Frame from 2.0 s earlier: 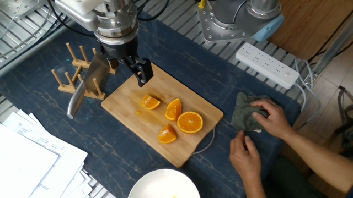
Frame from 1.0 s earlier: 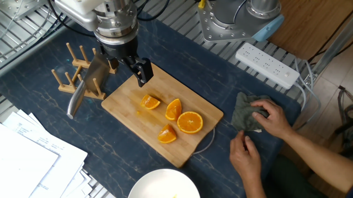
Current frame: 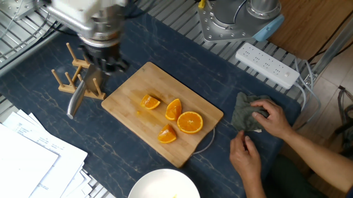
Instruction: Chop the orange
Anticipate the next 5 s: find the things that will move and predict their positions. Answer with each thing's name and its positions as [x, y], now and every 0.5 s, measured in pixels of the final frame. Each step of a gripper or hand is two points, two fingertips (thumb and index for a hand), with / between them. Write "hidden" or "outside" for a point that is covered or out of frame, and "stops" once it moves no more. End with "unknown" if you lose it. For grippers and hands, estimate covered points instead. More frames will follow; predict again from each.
steel cleaver: [91, 78] [91, 78] [91, 78] [91, 78] [91, 78] [91, 78] [91, 78] [92, 78] [89, 72] [84, 60] [100, 65]
gripper: [107, 75]/[107, 74] [81, 66]/[71, 62] [75, 61]/[64, 59] [87, 58]/[76, 59] [92, 64]/[81, 65] [94, 70]/[83, 71] [96, 74]/[86, 76] [94, 76]/[91, 77] [92, 73]/[91, 73] [85, 57]/[85, 57] [98, 64]/[98, 63]

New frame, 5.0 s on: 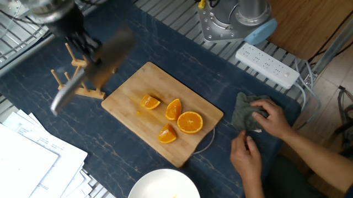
steel cleaver: [100, 65] [105, 93] [103, 104] [97, 96] [98, 93] [102, 87] [99, 83] [105, 80] [123, 78] [135, 83] [138, 91]
gripper: [98, 63]/[98, 63] [103, 92]/[103, 92] [103, 104]/[102, 104] [93, 95]/[92, 95] [95, 93]/[95, 93] [101, 88]/[101, 87] [99, 82]/[99, 82] [96, 80]/[96, 80] [119, 77]/[119, 77] [134, 83]/[134, 83] [137, 90]/[137, 90]

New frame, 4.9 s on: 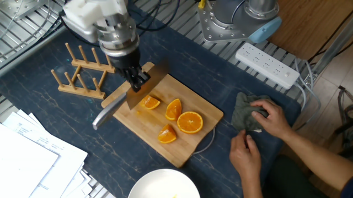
steel cleaver: [138, 90] [138, 95] [138, 97] [139, 95] [143, 89] [145, 89] [144, 91] [143, 93] [144, 94] stops
hand on the left: [249, 136]/[244, 130] [253, 148]/[228, 135] [255, 155]/[218, 139] [253, 155]/[216, 141] [250, 154]/[215, 141] [249, 147]/[232, 133] [249, 145]/[233, 131] stops
gripper: [137, 89]/[137, 89] [137, 94]/[136, 94] [137, 96]/[137, 96] [138, 94]/[137, 94] [142, 88]/[141, 88] [144, 89]/[143, 88] [143, 91]/[143, 90] [143, 92]/[142, 92] [143, 94]/[143, 94] [144, 96]/[144, 96] [145, 98]/[145, 98]

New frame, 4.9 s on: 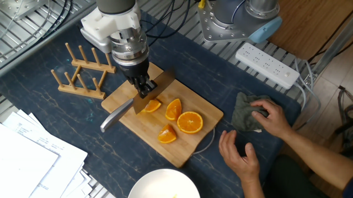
steel cleaver: [144, 95] [144, 97] [144, 98] [142, 101] [134, 104] [126, 107] [119, 110] [118, 111] [118, 111] [120, 110] [123, 106]
orange wedge: [151, 104] [151, 104] [151, 104] [149, 106] [143, 107] [135, 109] [129, 113] [127, 114] [127, 113] [128, 113] [131, 111]
gripper: [145, 98]/[145, 98] [144, 101]/[144, 100] [142, 103]/[142, 103] [136, 105]/[136, 105] [126, 108]/[126, 108] [119, 112]/[119, 111] [116, 113]/[116, 112] [118, 110]/[118, 110] [121, 110]/[121, 109] [122, 109]/[121, 109] [124, 104]/[123, 104]

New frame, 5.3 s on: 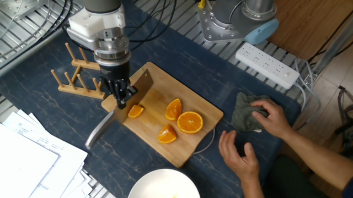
steel cleaver: [125, 104] [128, 94] [123, 82] [107, 71] [85, 65] [77, 63] [83, 63] [85, 67] [85, 72] [86, 76] [88, 79]
hand on the left: [248, 143]/[233, 131] [248, 143]/[233, 131] [251, 142]/[236, 131] [261, 145]/[246, 136] [256, 156]/[243, 147] [245, 162]/[233, 155] [246, 162]/[235, 154] [249, 163]/[238, 155] stops
gripper: [124, 103]/[123, 103] [125, 94]/[125, 94] [121, 82]/[121, 82] [99, 70]/[99, 70] [78, 63]/[78, 62] [79, 63]/[79, 63] [82, 65]/[81, 65] [82, 69]/[82, 69] [84, 75]/[84, 75] [84, 79]/[83, 79] [87, 81]/[87, 81]

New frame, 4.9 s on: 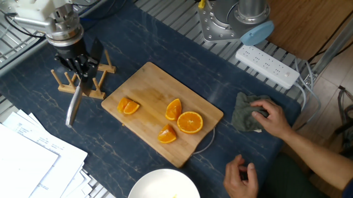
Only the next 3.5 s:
gripper: [86, 81]/[85, 80] [88, 82]/[87, 82] [89, 83]/[84, 82] [89, 84]/[82, 83] [91, 81]/[84, 80] [96, 81]/[87, 80] [99, 80]/[90, 79] [94, 73]/[85, 72]

